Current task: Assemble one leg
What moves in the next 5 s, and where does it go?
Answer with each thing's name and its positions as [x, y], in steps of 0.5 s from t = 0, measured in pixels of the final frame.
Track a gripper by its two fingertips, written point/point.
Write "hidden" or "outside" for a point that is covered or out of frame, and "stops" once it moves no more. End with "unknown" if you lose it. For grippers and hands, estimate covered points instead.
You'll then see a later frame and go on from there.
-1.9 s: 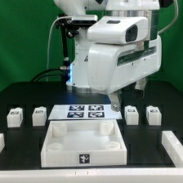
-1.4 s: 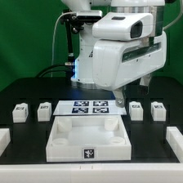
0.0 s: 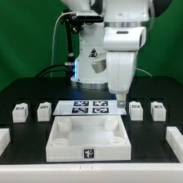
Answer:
white square tabletop: [88, 139] [88, 139] [88, 139] [89, 139] [93, 139] [102, 144] [121, 148] [137, 149] stops
gripper: [121, 106]/[122, 96] [94, 119]/[89, 109] [91, 128]/[88, 116] [89, 123]/[89, 121] [89, 123]/[89, 121] [97, 126]/[97, 125] [118, 133]/[117, 132] [132, 133]/[131, 132] [132, 136]/[130, 130] [133, 140]/[129, 126] [134, 139]/[131, 125]

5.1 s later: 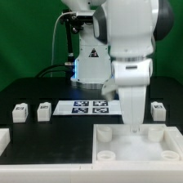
white table leg with tags: [158, 111] [158, 111] [158, 111] [158, 111] [158, 111] [158, 111] [158, 111] [160, 111] [162, 110] [158, 100] [150, 71]
gripper: [135, 130]/[135, 117] [157, 104]/[172, 96] [154, 106]/[178, 100] [155, 105]/[181, 101] [152, 102]/[178, 100] [152, 103]/[178, 101] [152, 111]/[175, 109] [154, 111]/[173, 110] [158, 111]/[169, 110] [153, 101]/[164, 100] [144, 69]/[157, 67]

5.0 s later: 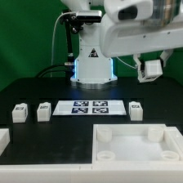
white table leg with tags: [150, 71] [155, 81] [151, 81] [154, 98] [164, 125] [167, 131] [170, 136] stops
gripper: [144, 69]/[157, 67] [148, 75]/[162, 73] [142, 70]/[158, 69] [144, 85]/[160, 84] [154, 114]/[170, 112] [164, 124]/[180, 122] [161, 128]/[180, 125] [153, 130]/outside [153, 130]/outside [146, 127]/[181, 121] [153, 132]/outside

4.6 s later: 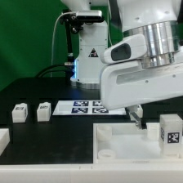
white table leg with tags: [171, 138] [170, 138] [170, 138] [169, 138] [171, 139] [172, 140] [172, 140] [172, 140] [170, 140] [170, 141] [171, 141]
gripper: [146, 128]/[181, 120] [152, 133]/outside [158, 132]/outside [156, 131]/[173, 132] [160, 127]/[165, 133] [160, 124]/[170, 136] [153, 126]/outside [151, 132]/outside [161, 129]/[178, 131] [171, 128]/[176, 135] [168, 127]/[179, 135]

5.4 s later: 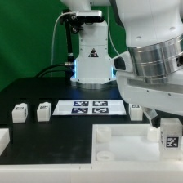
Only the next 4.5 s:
white square tabletop: [136, 150] [136, 150] [137, 150] [132, 149] [132, 149] [131, 150] [131, 150] [136, 149] [136, 148] [137, 147]
white table leg with tags: [171, 141] [171, 141] [171, 141] [165, 141] [165, 141] [166, 142] [166, 142] [169, 141] [171, 141] [172, 141]
gripper: [159, 127]/outside [153, 134]/outside [164, 132]/[181, 134] [163, 131]/[171, 137] [161, 129]/[175, 140] [153, 131]/outside [147, 137]/outside [161, 134]/[178, 134] [165, 132]/[179, 137] [175, 132]/[178, 140]

